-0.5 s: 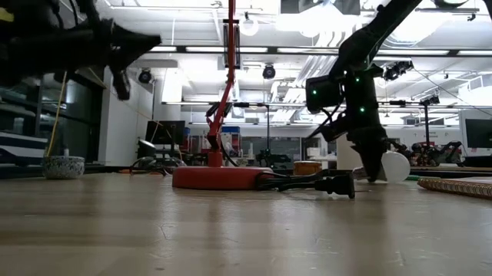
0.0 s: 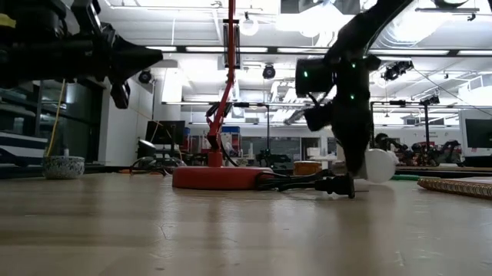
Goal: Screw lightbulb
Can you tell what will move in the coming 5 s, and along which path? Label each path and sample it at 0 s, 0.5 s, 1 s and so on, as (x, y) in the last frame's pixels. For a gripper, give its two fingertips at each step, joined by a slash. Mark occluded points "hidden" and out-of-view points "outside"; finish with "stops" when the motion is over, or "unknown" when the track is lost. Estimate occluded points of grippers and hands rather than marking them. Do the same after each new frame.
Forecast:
white light bulb: (374, 166) (367, 161) (360, 156) (353, 151) (350, 156) (346, 161) (342, 165) (338, 165) (343, 166) (339, 165) (339, 165)
left gripper: (162, 54)/(161, 57) (162, 54)/(161, 58) (162, 55)/(161, 59) (162, 55)/(161, 59) (162, 55)/(161, 59) (162, 56)/(161, 60) (162, 57)/(161, 60) (162, 62)/(162, 66) (163, 70)/(162, 75) (162, 78)/(162, 82) (149, 62)/(148, 66)
right gripper: (354, 176)/(356, 172) (358, 168)/(356, 164) (361, 161)/(356, 156) (364, 153)/(357, 148) (360, 131)/(365, 130) (355, 110)/(373, 112) (355, 94)/(383, 99) (368, 92)/(390, 95) (375, 76)/(381, 79) stops

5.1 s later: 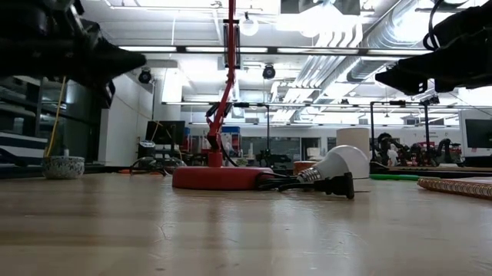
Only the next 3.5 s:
left gripper: (146, 57)/(145, 62) (136, 60)/(134, 64) (126, 62)/(124, 66) stops

